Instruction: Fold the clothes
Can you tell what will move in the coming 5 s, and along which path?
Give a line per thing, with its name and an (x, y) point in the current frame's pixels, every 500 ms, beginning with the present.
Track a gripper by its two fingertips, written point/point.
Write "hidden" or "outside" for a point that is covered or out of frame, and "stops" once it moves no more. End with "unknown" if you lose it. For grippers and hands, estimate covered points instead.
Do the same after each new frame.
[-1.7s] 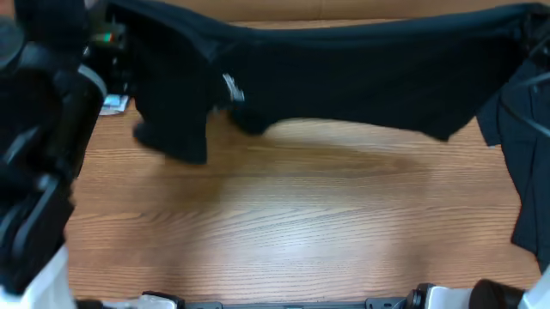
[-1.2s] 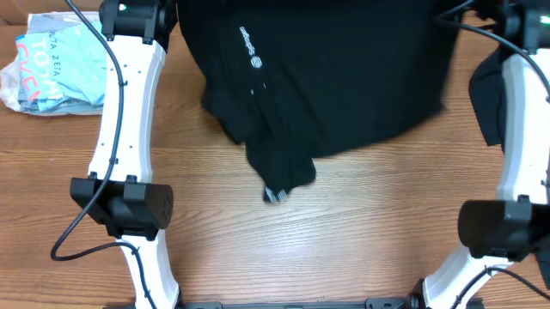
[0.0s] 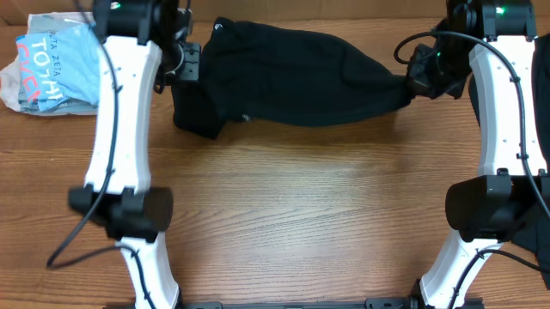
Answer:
black shirt: (282, 79) (289, 105) (297, 130) (297, 139) (299, 139) (300, 145) (297, 142) stops
robot's left gripper: (184, 81)/(185, 81) (202, 86)/(202, 86) (190, 153)/(190, 153) (196, 189)/(197, 189) (199, 192)/(200, 192) (178, 208)/(178, 207) (186, 181)/(186, 181) (191, 171)/(192, 171) (193, 154)/(197, 153) (195, 144)/(212, 142) (164, 132)/(209, 132)
robot's right gripper: (410, 89)/(410, 89) (427, 110)/(427, 110) (433, 152)/(433, 152) (430, 179)/(431, 179) (445, 164)/(445, 164) (434, 199)/(434, 199) (418, 184)/(419, 185) (424, 177)/(426, 177) (419, 162)/(420, 163) (409, 146)/(425, 157) (384, 115)/(420, 133)

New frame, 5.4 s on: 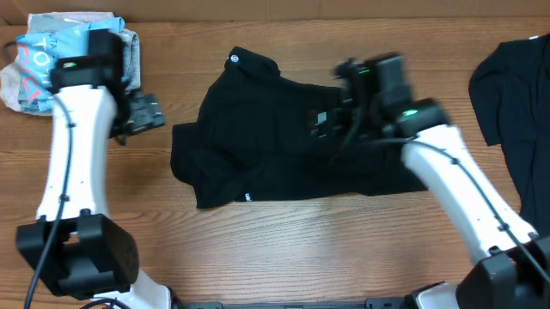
robot's left gripper: (108, 143)/(153, 126) (100, 155)/(140, 130) (100, 154)/(141, 130) (101, 154)/(141, 130) (101, 154)/(141, 130) (101, 154)/(141, 130) (101, 153)/(141, 129) (101, 153)/(141, 129) (111, 147)/(151, 125) (192, 135)/(226, 130) (235, 161)/(237, 161)
robot's right gripper: (300, 120)/(332, 115) (257, 155)/(280, 145) (241, 167)/(263, 153) (235, 179)/(258, 163) (238, 177)/(255, 165) (240, 169)/(255, 157) (241, 166)/(253, 157) (248, 160)/(248, 160) (256, 127)/(258, 126) (265, 137)/(302, 124) (395, 125)/(422, 137)

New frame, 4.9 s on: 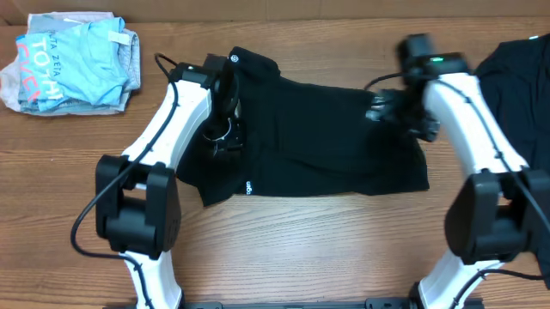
black shirt: (297, 137) (296, 139) (296, 142) (282, 149) (277, 152) (277, 152) (277, 152) (290, 155) (303, 161) stops
robot's left gripper: (229, 158)/(241, 157) (239, 174)/(239, 174) (223, 184)/(223, 184) (197, 198)/(197, 198) (178, 172)/(218, 157) (181, 168)/(220, 154) (181, 167)/(220, 153) (182, 165)/(221, 150) (205, 115)/(241, 105) (218, 48)/(255, 50) (241, 79)/(274, 88)
robot's right gripper: (371, 121)/(410, 134) (411, 152)/(411, 153) (403, 185)/(403, 185) (422, 191)/(422, 191) (401, 155)/(409, 161) (388, 172)/(394, 177) (390, 183)/(390, 183) (410, 194)/(410, 194) (419, 188)/(445, 210) (402, 145)/(437, 170) (398, 148)/(433, 171)

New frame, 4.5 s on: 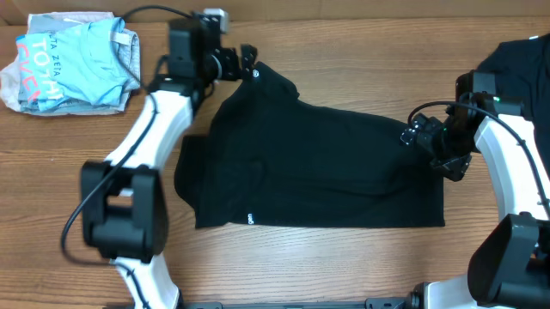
black shirt: (303, 161) (303, 161) (303, 161) (302, 161) (297, 156) (291, 152) (289, 150) (289, 150) (289, 150) (288, 150) (289, 154)
robot's left gripper: (218, 48)/(255, 50) (241, 79)/(274, 88) (242, 83)/(254, 86) (235, 76)/(235, 76) (210, 70)/(210, 70) (210, 72)/(210, 72) (210, 75)/(210, 75) (209, 75)/(210, 75) (209, 75)/(210, 75) (204, 71)/(205, 71) (197, 103)/(198, 103)
robot's right gripper: (402, 145)/(437, 170) (398, 148)/(433, 171) (397, 146)/(433, 168) (420, 102)/(455, 125) (414, 100)/(447, 118) (391, 108)/(421, 121) (393, 109)/(412, 117) (393, 106)/(423, 118) (404, 112)/(404, 112) (419, 102)/(419, 102) (426, 100)/(426, 101)

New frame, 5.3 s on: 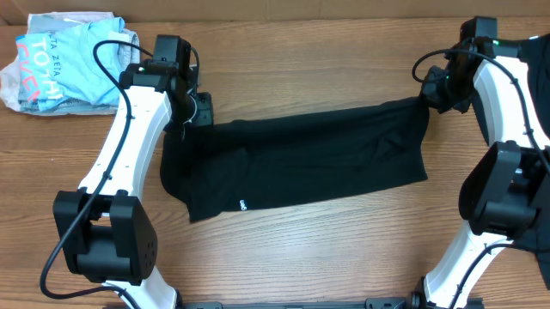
black shirt: (290, 161) (292, 166) (294, 169) (294, 171) (294, 171) (294, 171) (294, 171) (282, 176) (255, 180) (239, 181) (229, 182)
robot's left gripper: (200, 124)/(200, 124) (202, 149)/(202, 149) (201, 160)/(201, 160) (199, 192)/(206, 191) (186, 189)/(222, 182) (229, 146)/(238, 145) (244, 170)/(244, 170) (224, 181)/(224, 181) (184, 184)/(184, 184) (137, 144)/(139, 143) (138, 143)/(176, 124)
robot's right gripper: (427, 104)/(427, 104) (428, 110)/(428, 110) (439, 128)/(440, 128) (428, 128)/(451, 140) (420, 127)/(453, 145) (399, 110)/(428, 125) (399, 120)/(399, 120) (390, 150)/(391, 150) (392, 153)/(393, 154) (402, 118)/(438, 137) (370, 156)/(401, 175)

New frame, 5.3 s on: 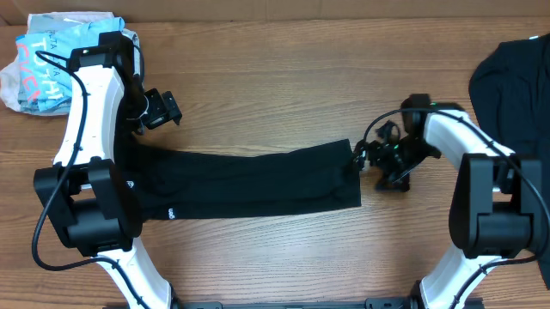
black shirt: (229, 182) (229, 182) (253, 179) (309, 171) (303, 173) stops
robot's left gripper: (140, 143)/(178, 124) (148, 141)/(186, 124) (148, 141)/(186, 124) (148, 141)/(186, 124) (148, 142)/(186, 125) (148, 142)/(186, 125) (148, 142)/(187, 125) (148, 142)/(187, 124) (155, 139)/(193, 123) (159, 138)/(198, 123) (159, 137)/(198, 121)
robot's right gripper: (347, 174)/(377, 189) (339, 194)/(344, 196) (378, 175)/(378, 175) (443, 145)/(443, 145) (390, 145)/(390, 145) (356, 169)/(356, 169) (314, 179)/(353, 180) (350, 160)/(391, 168) (334, 174)/(370, 184) stops

